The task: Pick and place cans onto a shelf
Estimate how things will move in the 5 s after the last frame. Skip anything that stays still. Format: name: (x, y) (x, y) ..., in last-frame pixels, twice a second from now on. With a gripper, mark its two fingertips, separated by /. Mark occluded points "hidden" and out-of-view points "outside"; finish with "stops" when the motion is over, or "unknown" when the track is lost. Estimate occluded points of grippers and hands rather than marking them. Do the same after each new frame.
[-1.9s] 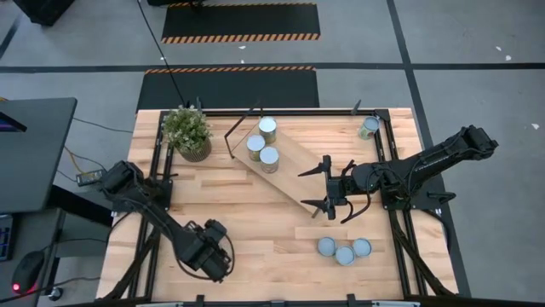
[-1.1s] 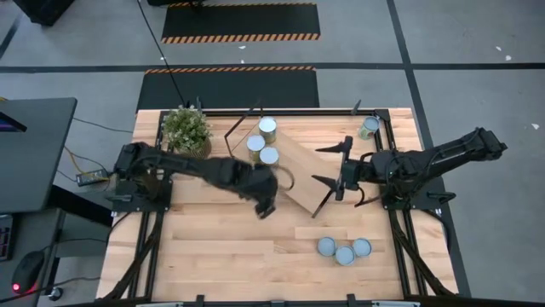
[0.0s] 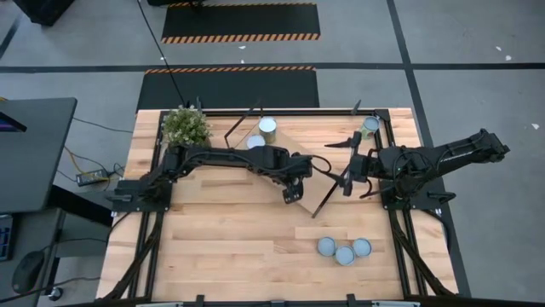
robot's left gripper: (288, 171)/(295, 188) (289, 172)/(296, 189) (290, 172)/(296, 189) (291, 171)/(297, 188) (292, 170)/(298, 188) (292, 168)/(298, 186) (291, 165)/(297, 184) (292, 165)/(298, 184) (294, 165)/(300, 184) (293, 163)/(300, 184) (298, 161)/(304, 183)

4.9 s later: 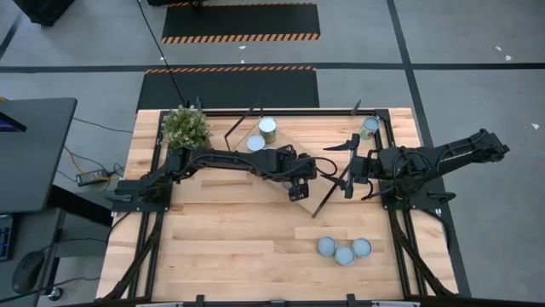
robot's left gripper: (296, 162)/(302, 183) (295, 152)/(300, 176) (271, 149)/(279, 174) (263, 162)/(271, 186) (240, 167)/(252, 187) (206, 143)/(223, 162) (218, 148)/(234, 167) (244, 205)/(227, 229) (238, 182)/(227, 207) (220, 167)/(218, 193) (220, 172)/(218, 196)
robot's right gripper: (320, 174)/(323, 149) (322, 170)/(327, 145) (317, 185)/(318, 159) (297, 191)/(296, 166) (288, 188)/(288, 164) (281, 179)/(280, 156) (288, 182)/(287, 160) (290, 192)/(286, 170) (290, 185)/(288, 163) (288, 183)/(288, 162) (284, 186)/(287, 164)

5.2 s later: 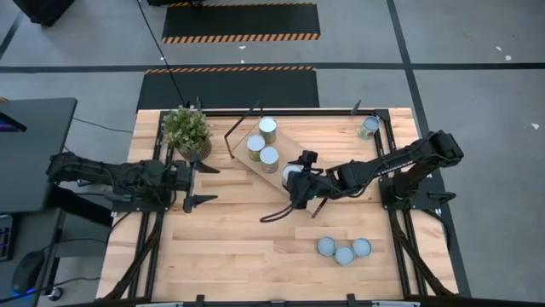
tall can with silver lid: (291, 177) (291, 177) (294, 168) (297, 157) (293, 152) (283, 147) (282, 147) (281, 145) (279, 143) stops
robot's right gripper: (284, 185)/(288, 164) (289, 187)/(292, 166) (292, 178)/(295, 158) (300, 166)/(303, 147) (306, 154)/(311, 135) (293, 146)/(298, 127) (289, 152)/(293, 132) (287, 154)/(291, 134) (284, 146)/(290, 127) (281, 158)/(286, 138) (275, 171)/(276, 150)

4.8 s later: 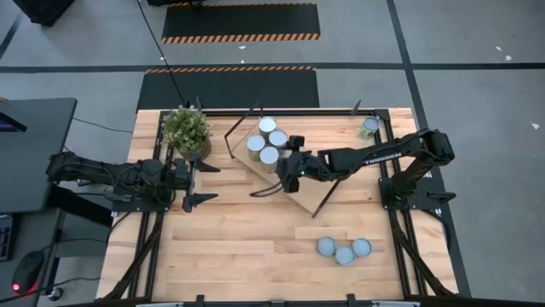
robot's left gripper: (221, 171)/(218, 194) (221, 171)/(218, 194) (221, 171)/(218, 195) (221, 171)/(218, 195) (221, 171)/(218, 195) (221, 170)/(219, 195) (219, 167)/(218, 193) (212, 159)/(215, 187) stops
robot's right gripper: (275, 170)/(278, 148) (272, 163)/(274, 144) (274, 164)/(275, 144) (292, 180)/(293, 156) (325, 181)/(332, 157) (335, 188)/(343, 165) (350, 213)/(359, 192) (356, 261)/(362, 239) (369, 267)/(378, 245) (372, 260)/(378, 239) (361, 260)/(365, 238)

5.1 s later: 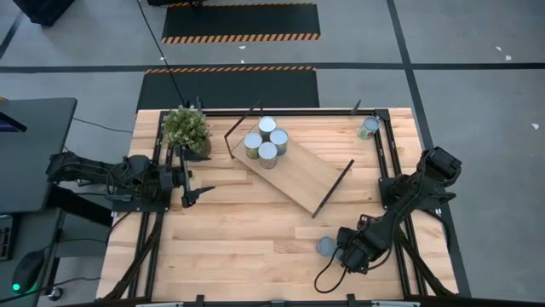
robot's right gripper: (359, 259)/(363, 237) (360, 256)/(364, 240) (342, 244)/(347, 227) (304, 183)/(311, 165) (295, 160)/(301, 146) (292, 164)/(298, 149) (292, 162)/(299, 144) (288, 189)/(293, 167) (309, 248)/(310, 223) (337, 255)/(342, 231) (335, 265)/(337, 240)

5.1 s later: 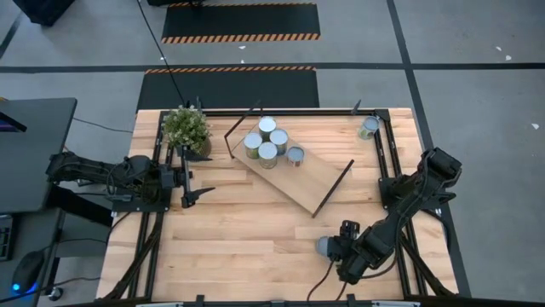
short can with green label: hidden hidden hidden (287, 252) hidden hidden hidden hidden (285, 174) stops
robot's right gripper: (337, 266)/(339, 241) (344, 263)/(345, 240) (335, 271)/(338, 254) (282, 248)/(283, 227) (274, 189)/(280, 173) (276, 180)/(283, 165) (277, 179)/(285, 162) (274, 179)/(280, 160) (297, 196)/(301, 174) (313, 186)/(322, 165) (340, 142)/(356, 128)

